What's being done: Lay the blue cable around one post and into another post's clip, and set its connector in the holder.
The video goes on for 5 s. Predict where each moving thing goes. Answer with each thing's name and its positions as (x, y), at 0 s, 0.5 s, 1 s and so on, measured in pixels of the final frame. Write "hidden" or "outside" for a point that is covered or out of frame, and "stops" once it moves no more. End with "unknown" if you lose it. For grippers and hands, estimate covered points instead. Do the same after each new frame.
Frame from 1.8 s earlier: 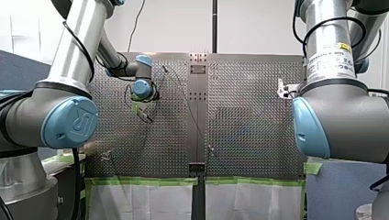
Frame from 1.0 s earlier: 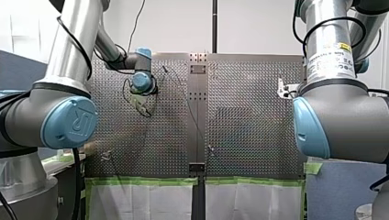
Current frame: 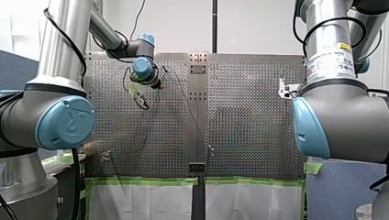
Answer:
robot's left gripper: (157, 85) (158, 84) (157, 82) (152, 77) (147, 66) (146, 57) (152, 55) (151, 48) stops

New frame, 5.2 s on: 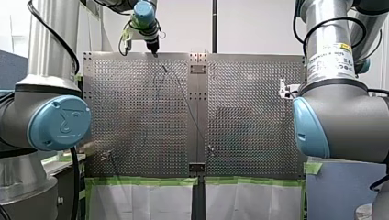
robot's left gripper: (156, 49) (161, 49) (159, 49) (158, 49) (162, 51) (160, 47) (164, 56) (167, 66) (168, 81) (167, 89) (167, 100)

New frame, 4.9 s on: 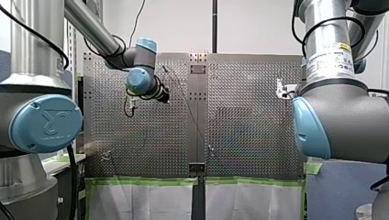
robot's left gripper: (167, 97) (165, 107) (160, 115) (159, 114) (161, 108) stops

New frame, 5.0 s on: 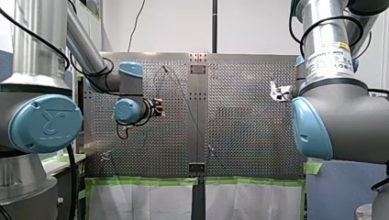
robot's left gripper: (160, 108) (160, 108) (160, 108) (156, 110) (149, 114) stops
robot's right gripper: (281, 96) (280, 93) (276, 94) (264, 86) (254, 89) (244, 97) (230, 97) (216, 97) (209, 100) (215, 101) (214, 107)

